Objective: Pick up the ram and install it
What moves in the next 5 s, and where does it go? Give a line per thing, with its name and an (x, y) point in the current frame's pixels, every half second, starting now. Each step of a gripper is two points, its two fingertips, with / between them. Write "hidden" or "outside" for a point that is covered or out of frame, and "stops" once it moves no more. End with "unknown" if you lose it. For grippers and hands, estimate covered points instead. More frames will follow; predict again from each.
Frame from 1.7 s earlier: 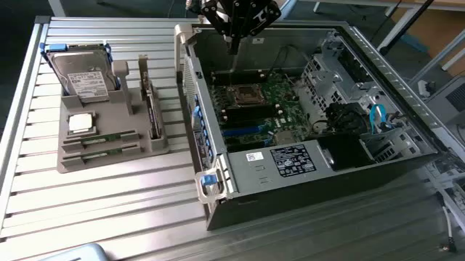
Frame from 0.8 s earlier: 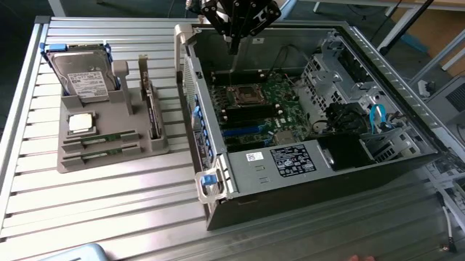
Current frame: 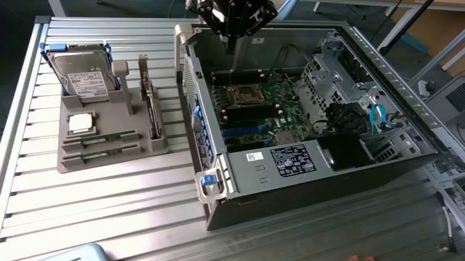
gripper: (229, 51)/(229, 51) (224, 51)/(224, 51) (218, 51)/(218, 51) (211, 51)/(211, 51) (203, 52)/(203, 52) (195, 52)/(195, 52) (188, 52)/(188, 52) (181, 52)/(180, 52) (172, 52)/(172, 52) (163, 53)/(163, 53) (154, 53)/(154, 53)

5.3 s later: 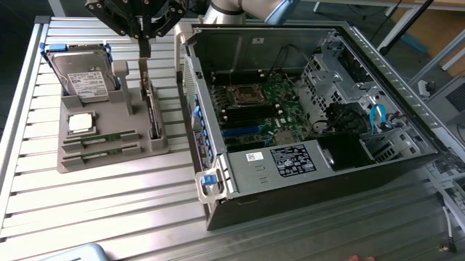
gripper: (148, 53)/(148, 53) (137, 53)/(137, 53) (125, 54)/(124, 54) (112, 54)/(112, 54) (100, 54)/(100, 54) (91, 55)/(91, 55) (90, 55)/(90, 55) (89, 55)/(89, 55) (86, 55)/(86, 55) (82, 55)/(82, 55) (80, 55)/(80, 55)

